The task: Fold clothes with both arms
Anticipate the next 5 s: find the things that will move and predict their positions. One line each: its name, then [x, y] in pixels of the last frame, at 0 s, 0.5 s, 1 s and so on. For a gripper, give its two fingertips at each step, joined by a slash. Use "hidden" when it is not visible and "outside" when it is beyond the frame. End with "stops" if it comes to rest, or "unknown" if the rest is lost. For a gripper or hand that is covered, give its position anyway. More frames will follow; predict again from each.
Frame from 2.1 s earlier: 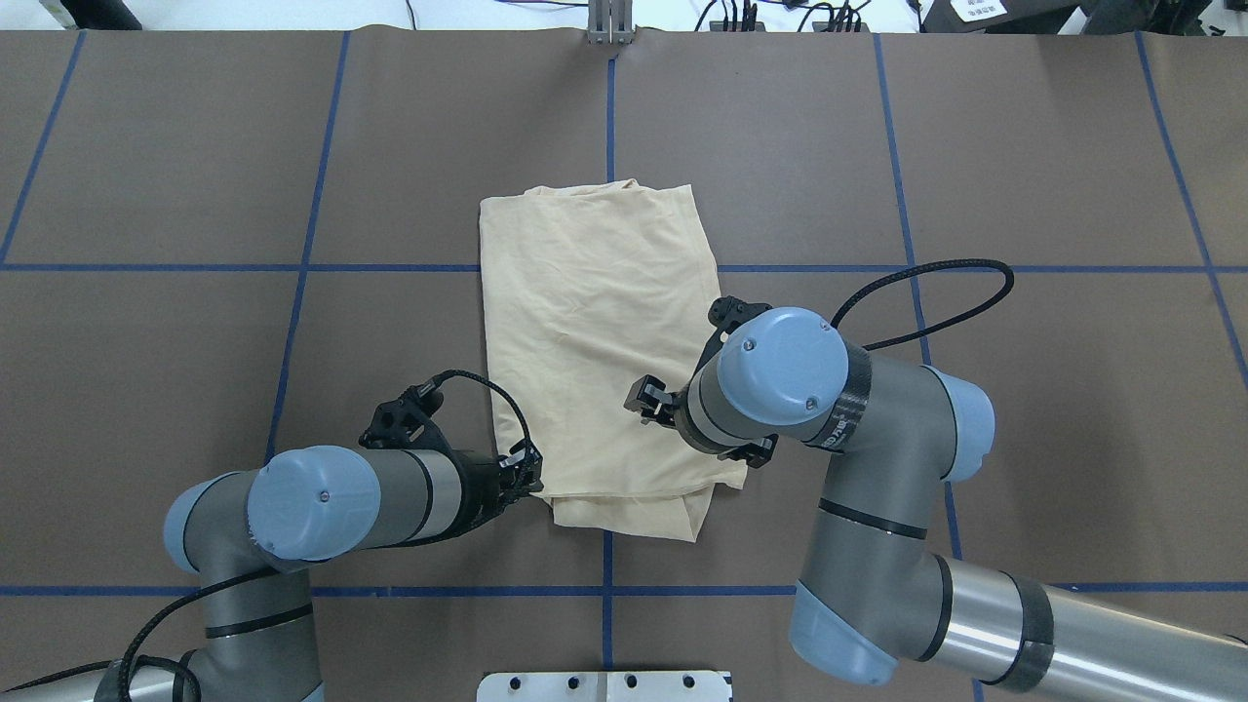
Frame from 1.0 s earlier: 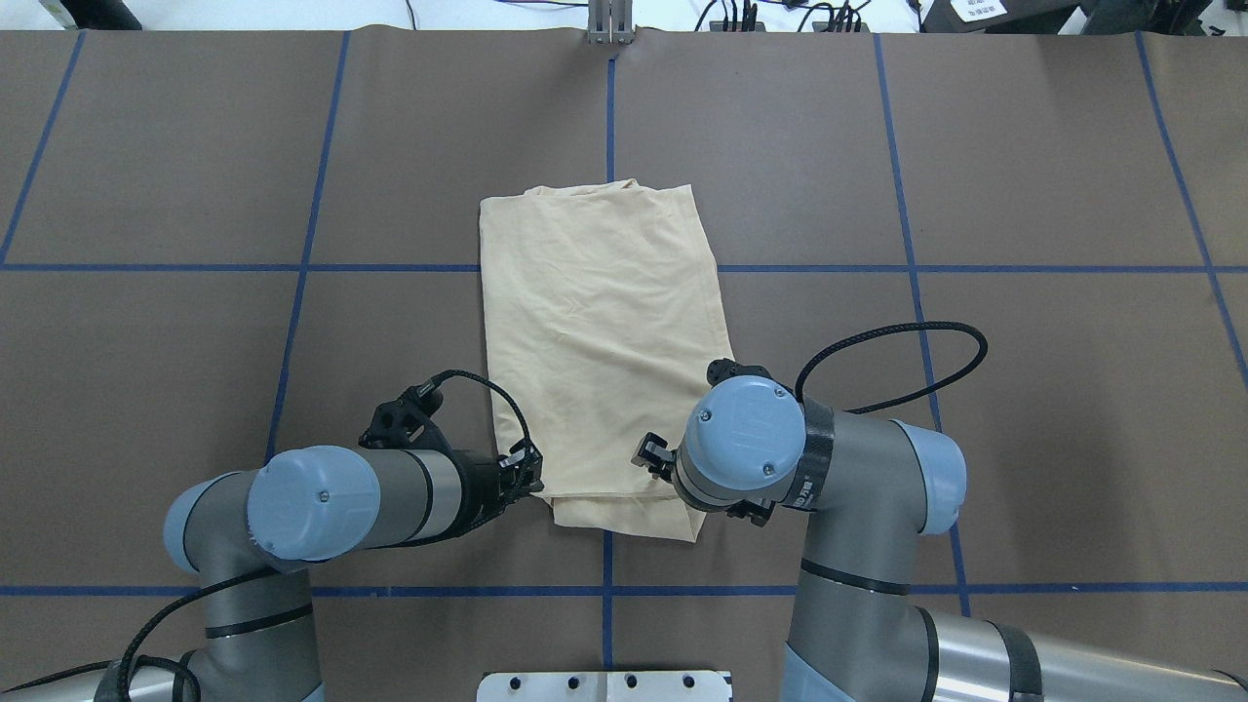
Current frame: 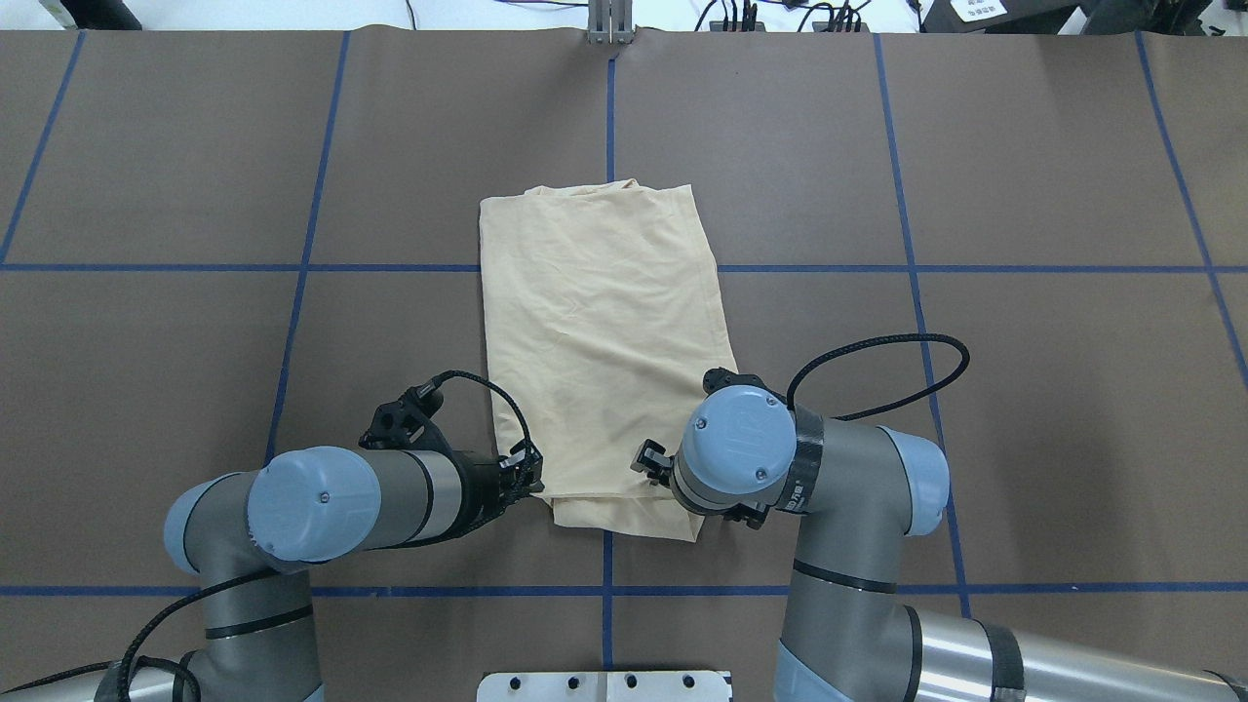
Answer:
cream shirt: [608, 359] [609, 360] [611, 361] [612, 361] [614, 370] [618, 392] [618, 386] [618, 354] [622, 323] [622, 315] [620, 306]
robot's left gripper: [536, 484]/[538, 482] [536, 483]/[538, 481] [536, 483]/[538, 481] [536, 483]/[538, 481] [539, 484]/[541, 482] [548, 513]/[550, 511] [553, 512]/[556, 510] [551, 397]/[553, 395] [536, 311]/[538, 309] [538, 285]/[540, 283] [541, 253]/[543, 252]
robot's right gripper: [660, 478]/[727, 510] [662, 484]/[717, 510] [667, 489]/[705, 507] [681, 497]/[683, 498] [678, 499]/[681, 501] [674, 537]/[677, 538] [676, 500]/[679, 501] [691, 401]/[694, 403] [682, 316]/[685, 318] [673, 252]/[676, 254] [662, 241]/[665, 243]

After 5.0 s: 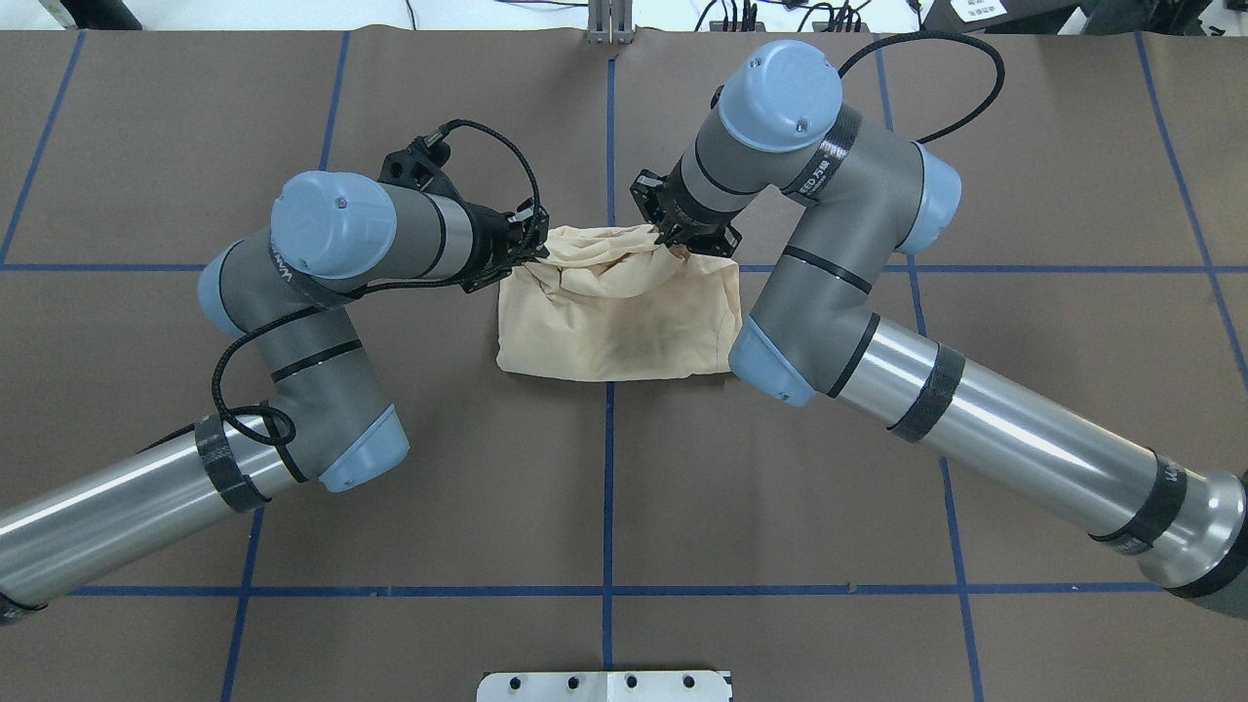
robot's left gripper: [542, 255]/[544, 253] [529, 237]/[530, 235] [533, 235]/[535, 234] [533, 236]/[535, 234] [530, 238]/[534, 234] [505, 252]/[551, 210] [446, 243]/[498, 199] [349, 244]/[404, 202] [317, 253]/[373, 214] [308, 254]/[364, 215] [306, 254]/[361, 215]
robot's right gripper: [662, 241]/[665, 243] [660, 240]/[663, 241] [656, 234]/[658, 235] [659, 230]/[662, 232] [659, 230]/[663, 232] [635, 203]/[683, 237] [602, 206]/[665, 245] [574, 279]/[644, 295] [585, 295]/[654, 294] [586, 267]/[652, 264] [599, 212]/[664, 210]

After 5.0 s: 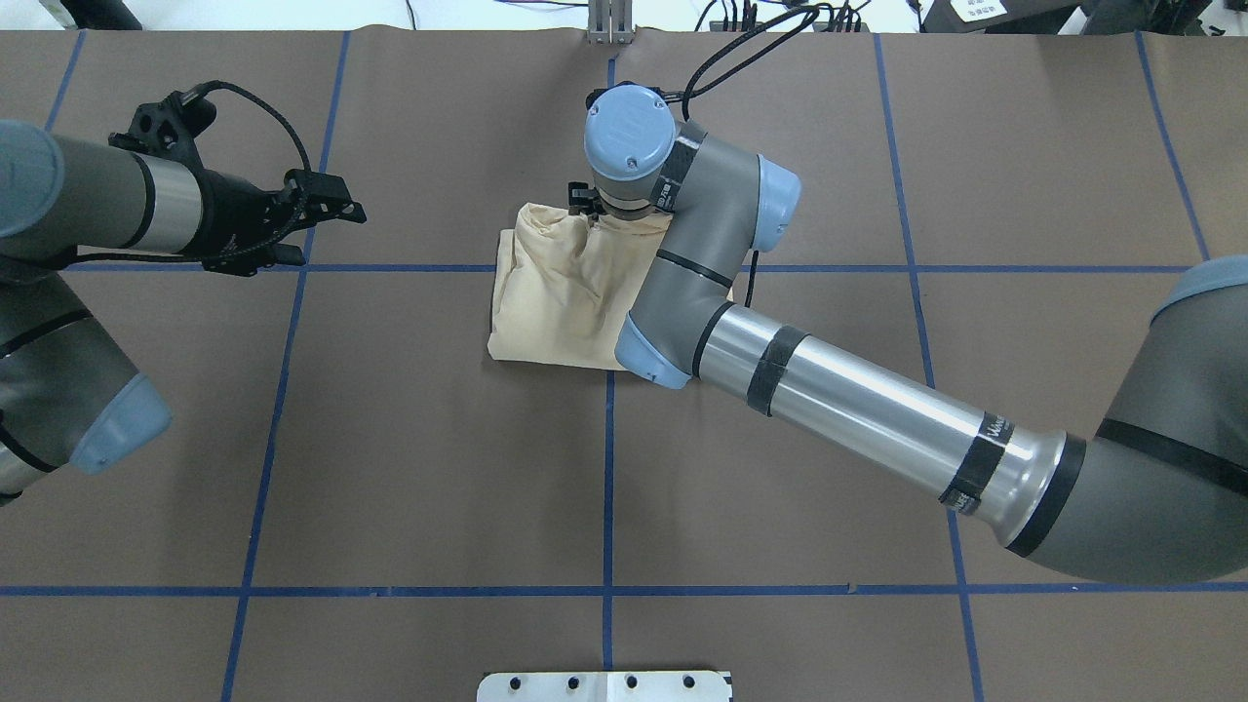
robot's left gripper: [306, 254]/[362, 216] [299, 247]/[355, 208] [286, 236]/[343, 200] [284, 236]/[342, 199] [284, 236]/[341, 199] [282, 237]/[340, 200] [281, 235]/[338, 198] [275, 227]/[333, 190] [233, 198]/[293, 167] [91, 172]/[158, 156] outside/[34, 147]
robot's right gripper: [598, 213]/[663, 211] [615, 181]/[679, 178] [564, 168]/[634, 166] [565, 241]/[634, 235] [578, 249]/[644, 242] [583, 219]/[648, 212] [575, 196]/[639, 190] [580, 205]/[642, 199] [561, 160]/[630, 156] [634, 129]/[710, 128] [841, 165]/[920, 162]

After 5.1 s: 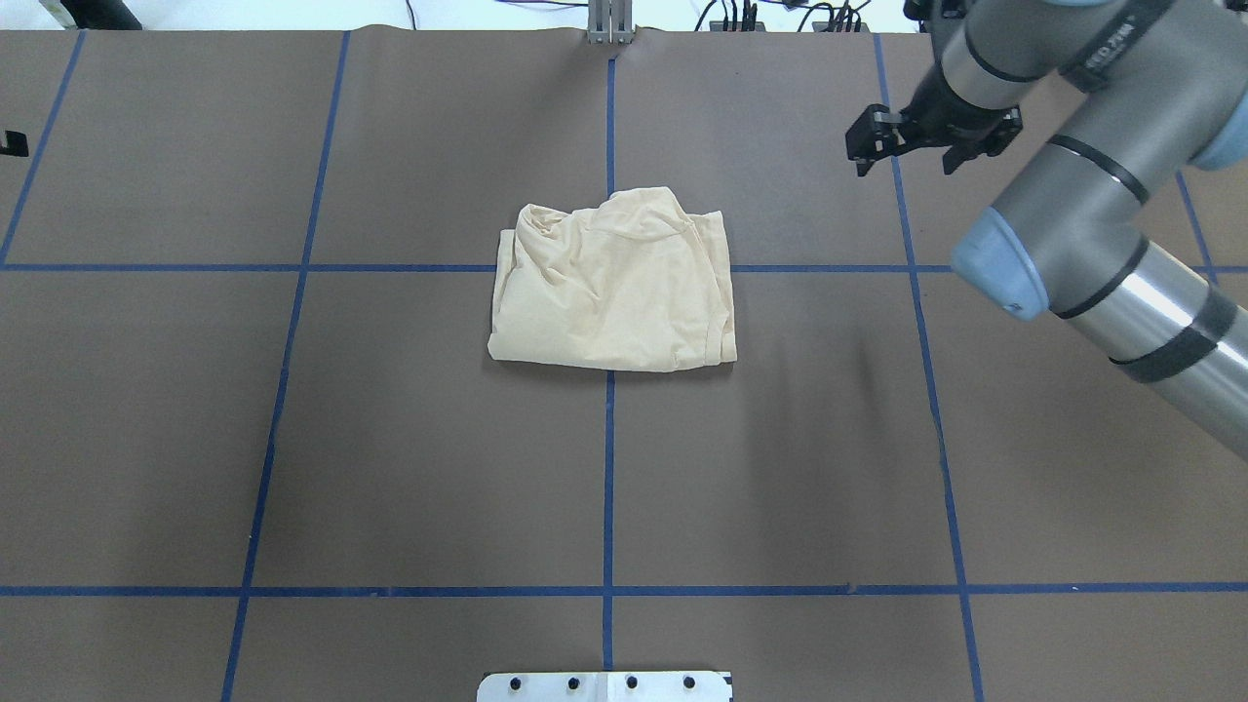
robot's left gripper: outside/[7, 150] outside outside outside outside stops
robot's right gripper: [879, 175]/[959, 172] [1007, 195]/[1089, 194] [1179, 232]/outside outside outside outside outside outside outside stops

